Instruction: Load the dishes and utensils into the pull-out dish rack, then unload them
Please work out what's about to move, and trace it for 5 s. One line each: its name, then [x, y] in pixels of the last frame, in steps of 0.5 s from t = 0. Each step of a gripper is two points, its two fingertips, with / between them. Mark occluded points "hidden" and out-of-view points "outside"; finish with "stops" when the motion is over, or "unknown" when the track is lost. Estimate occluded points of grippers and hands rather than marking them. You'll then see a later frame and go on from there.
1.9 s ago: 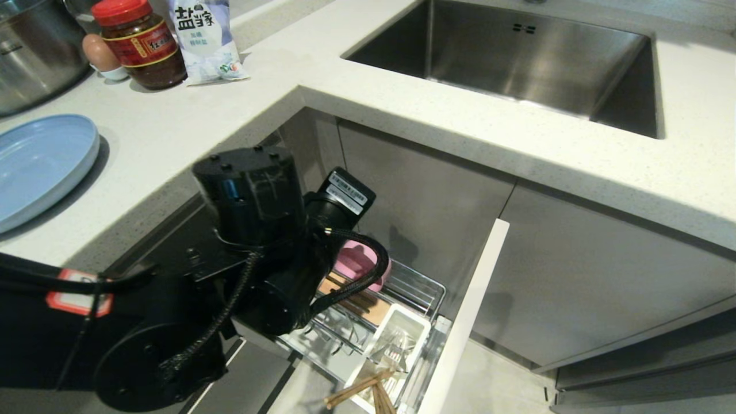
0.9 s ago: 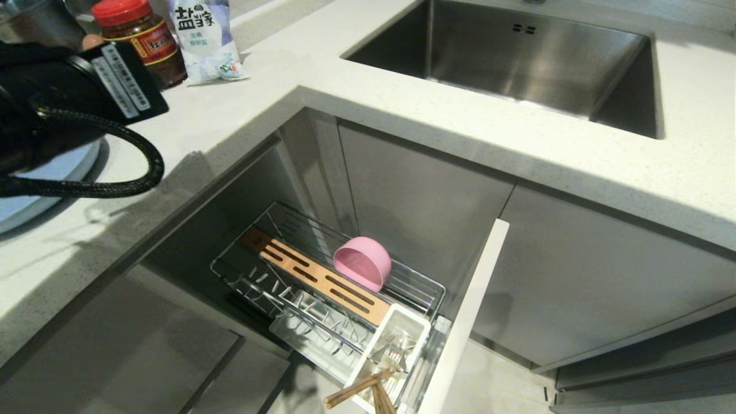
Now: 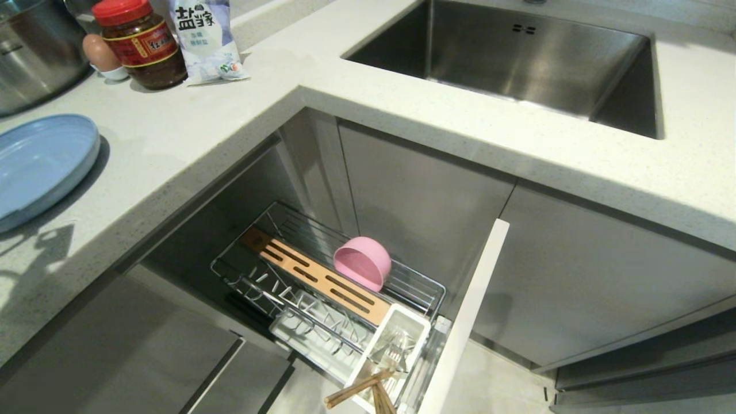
blue plate: [29, 171] [29, 171] [29, 171] [29, 171] [29, 171] [29, 171] [23, 172] [12, 173] [1, 174] [33, 119] [71, 55]
robot's left gripper: outside outside/[3, 132] outside/[78, 124] [16, 148]/[114, 135] [43, 148]/[136, 134] [52, 151]/[143, 137] [78, 149]/[123, 142] [93, 144]/[101, 142] [70, 121]/[74, 120] [12, 17]/[14, 16] outside

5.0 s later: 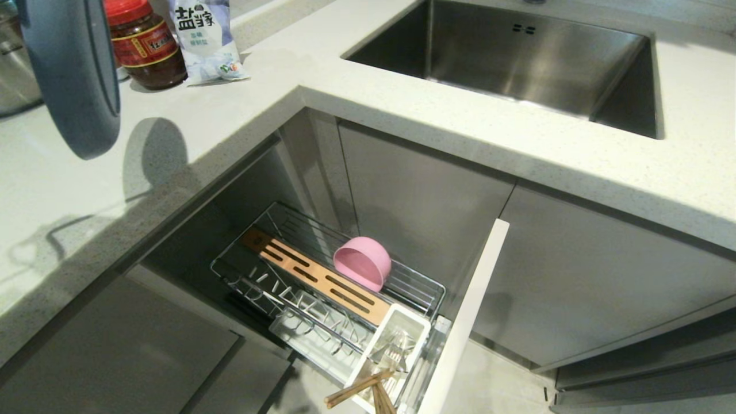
blue plate: [71, 55] [208, 90] [255, 154] [279, 225] [300, 290] [306, 298] [315, 286] [321, 282] [325, 289] [324, 290] [321, 295]
robot's left gripper: outside outside [267, 67]/[268, 65] [286, 149]/[287, 147] [288, 210]/[289, 208] [282, 222]/[282, 221] [288, 219]/[289, 217] [292, 221]/[292, 219] [297, 231]/[297, 229] [294, 239]/[294, 238] [297, 249]/[297, 248]

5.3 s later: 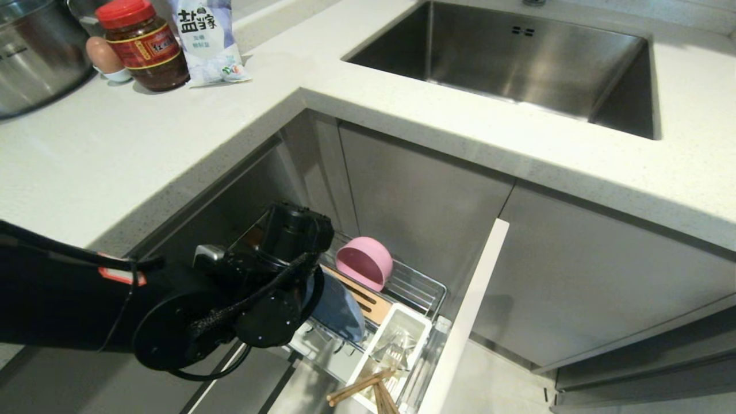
robot's left gripper: [293, 259]/[294, 257] [290, 261]/[290, 259] [286, 278]/[296, 242] [278, 281]/[296, 227] [245, 226]/[252, 195] [99, 62]/[98, 60] outside outside outside outside outside

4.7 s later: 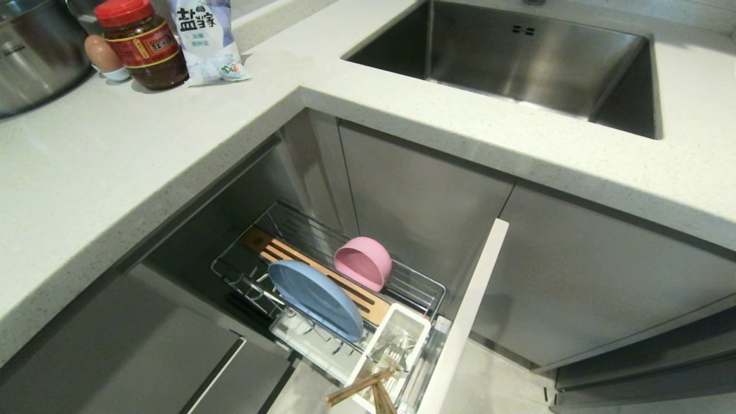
robot's left gripper: outside outside outside outside outside outside [58, 53]/[59, 52] [251, 169]/[256, 167] [287, 244]/[336, 228] [287, 285]/[349, 265] [301, 297]/[361, 272]

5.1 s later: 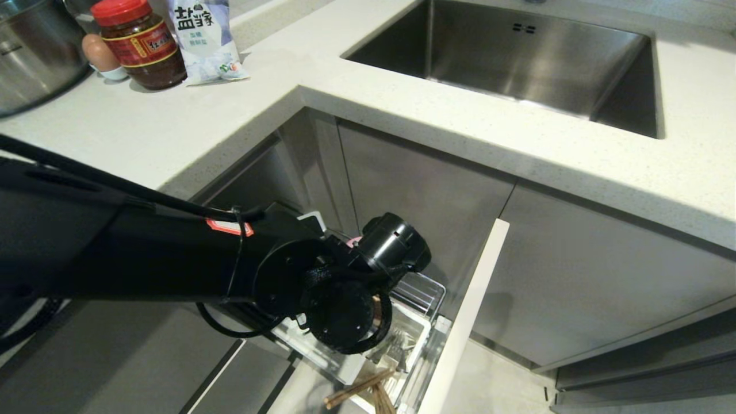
blue plate: hidden hidden hidden hidden [282, 259] [232, 195] [121, 118] [55, 76] hidden hidden hidden
robot's left gripper: [302, 295]/[361, 269] [301, 291]/[353, 267] [321, 278]/[331, 273] [319, 271]/[329, 267] [304, 230]/[312, 226] [234, 156]/[244, 149] [49, 23]/[55, 9] outside outside outside outside

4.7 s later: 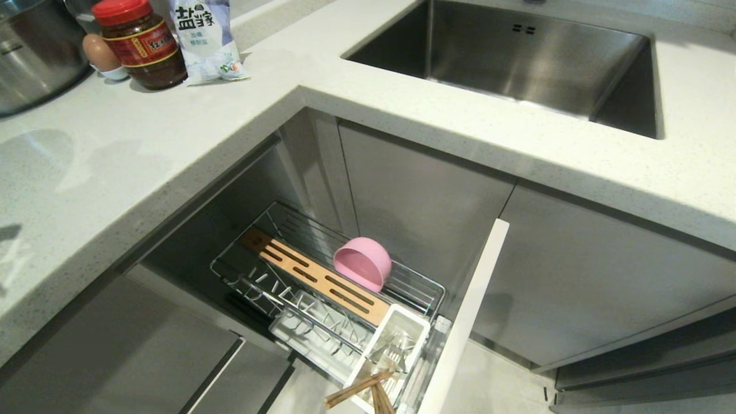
blue plate: hidden hidden hidden [0, 155] [0, 164] [0, 173] [0, 179] [0, 179] [0, 179] [0, 179] hidden
robot's left gripper: outside outside outside outside outside/[7, 194] outside/[38, 201] outside/[93, 155] [17, 105]/[58, 83] [67, 80]/[68, 79] [167, 132]/[168, 131] [271, 190]/[273, 190]

